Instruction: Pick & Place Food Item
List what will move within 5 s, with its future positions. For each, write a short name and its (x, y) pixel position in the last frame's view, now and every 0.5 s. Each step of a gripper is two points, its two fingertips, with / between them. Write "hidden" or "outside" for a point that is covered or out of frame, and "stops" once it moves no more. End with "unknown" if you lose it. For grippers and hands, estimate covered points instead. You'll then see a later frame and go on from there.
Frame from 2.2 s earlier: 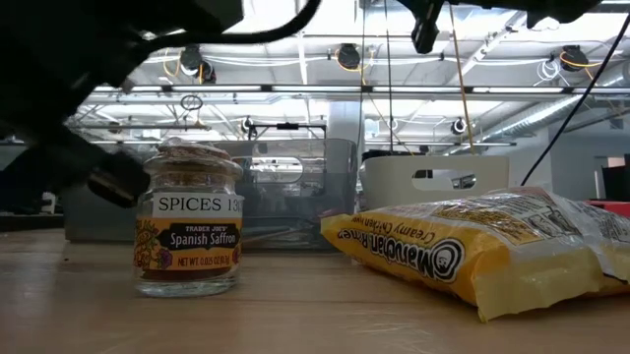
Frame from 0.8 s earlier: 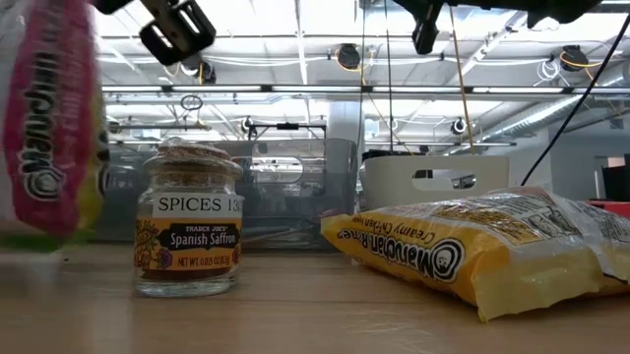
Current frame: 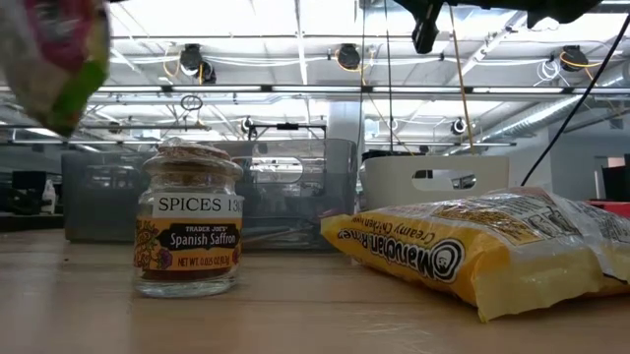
pink and green ramen packet: (47, 25) (67, 40) (125, 85) (158, 100) (171, 93) (184, 85) (204, 79) (230, 73) (255, 67) (260, 45) (265, 24)
robot's left gripper: outside outside (148, 33)/(148, 32) (165, 55)/(165, 55) (180, 79)/(179, 79) (180, 60)/(180, 60) (206, 24)/(206, 24) (234, 12)/(234, 12) (249, 16)/(249, 16) (265, 17)/(265, 17) outside
robot's right gripper: outside outside outside/(370, 1) outside/(370, 5) outside/(369, 17) outside/(369, 21) (310, 5)/(313, 27) (287, 3)/(291, 25) (286, 1)/(291, 23) outside/(289, 16) (283, 11)/(288, 34)

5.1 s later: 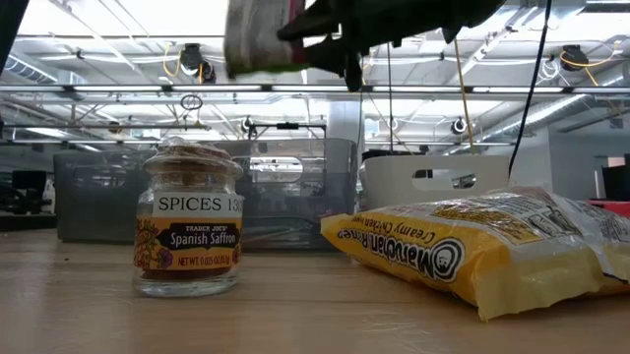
pink and green ramen packet: (266, 20) (262, 14) (258, 7) (257, 7) (258, 10) (259, 13) (264, 29) (261, 43) (259, 48) (265, 50) (280, 56)
robot's left gripper: outside outside outside outside outside outside outside outside (264, 3)/(264, 3) (275, 10)/(275, 10) (277, 9)/(277, 9)
robot's right gripper: (282, 31)/(287, 52) (273, 16)/(278, 40) outside/(275, 21) (272, 1)/(274, 11) outside/(273, 9) outside/(276, 12) (276, 3)/(279, 30) (276, 0)/(278, 28) outside/(290, 19) outside/(290, 20) (289, 13)/(289, 15)

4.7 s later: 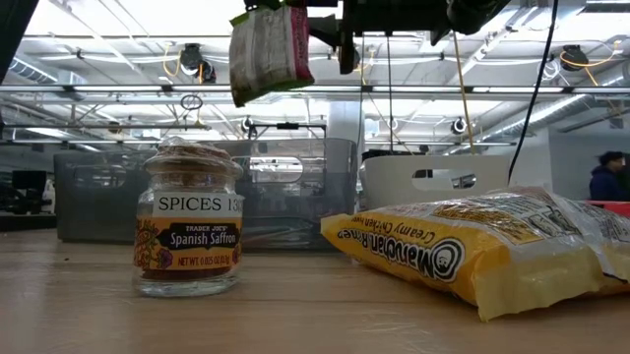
pink and green ramen packet: (270, 52) (286, 58) (303, 65) (320, 71) (365, 68) (386, 20) (406, 2) (405, 2) (392, 1) hidden hidden
robot's left gripper: (276, 9)/(276, 9) (277, 9)/(277, 9) (277, 18)/(277, 16) (284, 7)/(284, 5) (320, 7)/outside (364, 13)/outside (378, 1)/outside outside outside outside outside
robot's right gripper: (289, 5)/(290, 23) (289, 14)/(289, 14) (290, 16)/(290, 16) (318, 23)/(318, 23) (366, 39)/(366, 39) outside outside outside outside outside outside

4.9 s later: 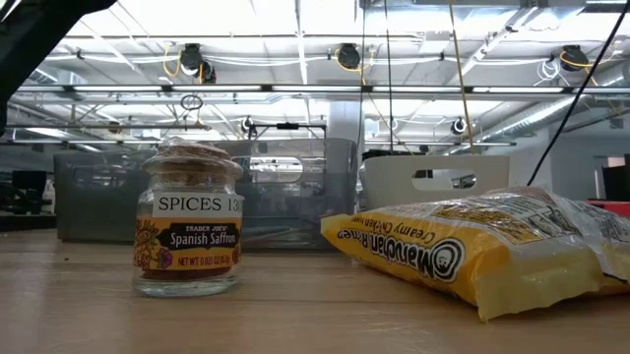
pink and green ramen packet: hidden hidden hidden hidden hidden hidden hidden hidden hidden (277, 2) (244, 2)

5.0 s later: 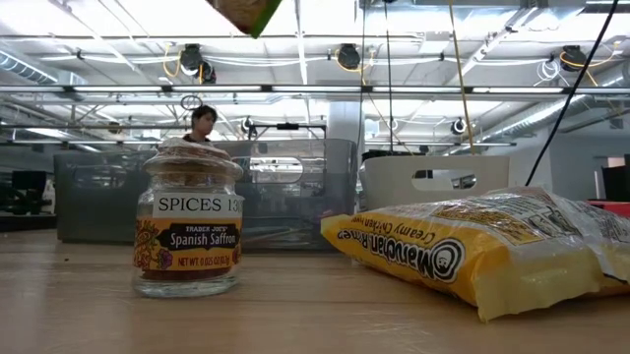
pink and green ramen packet: (244, 2) (230, 67) (198, 86) (181, 105) (211, 63) (248, 54) (278, 46) (282, 44) (289, 40) (300, 41) (305, 43)
robot's left gripper: outside (205, 25)/(205, 25) (174, 43)/(174, 43) (158, 57)/(158, 57) (185, 16)/(185, 16) (242, 5)/(242, 5) outside outside (254, 1)/outside (254, 31)/(257, 9) (280, 35)/(283, 16)
robot's right gripper: outside outside outside outside/(343, 5) outside outside/(287, 0) outside/(289, 7) outside outside outside outside

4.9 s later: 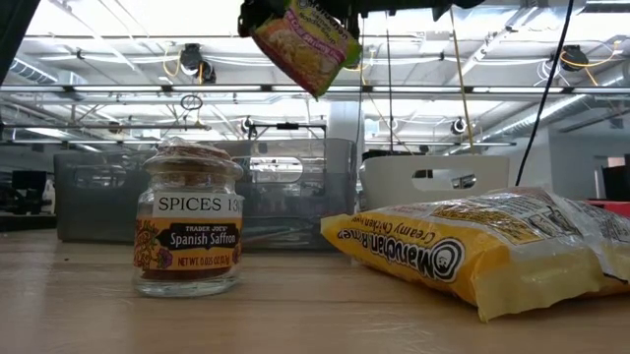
pink and green ramen packet: (306, 42) (302, 48) (304, 47) (299, 51) (290, 31) (294, 9) (301, 2) hidden (283, 2) (247, 41) (210, 81)
robot's left gripper: (279, 35)/(282, 16) (268, 40)/(270, 25) (271, 35)/(272, 30) (268, 33)/(268, 33) (256, 7)/(256, 7) outside outside outside outside (159, 3)/(159, 3) (133, 53)/(133, 53)
robot's right gripper: outside (300, 2)/(300, 2) (300, 1)/(300, 1) (300, 1)/(300, 1) outside/(304, 9) outside/(311, 4) outside outside outside outside outside

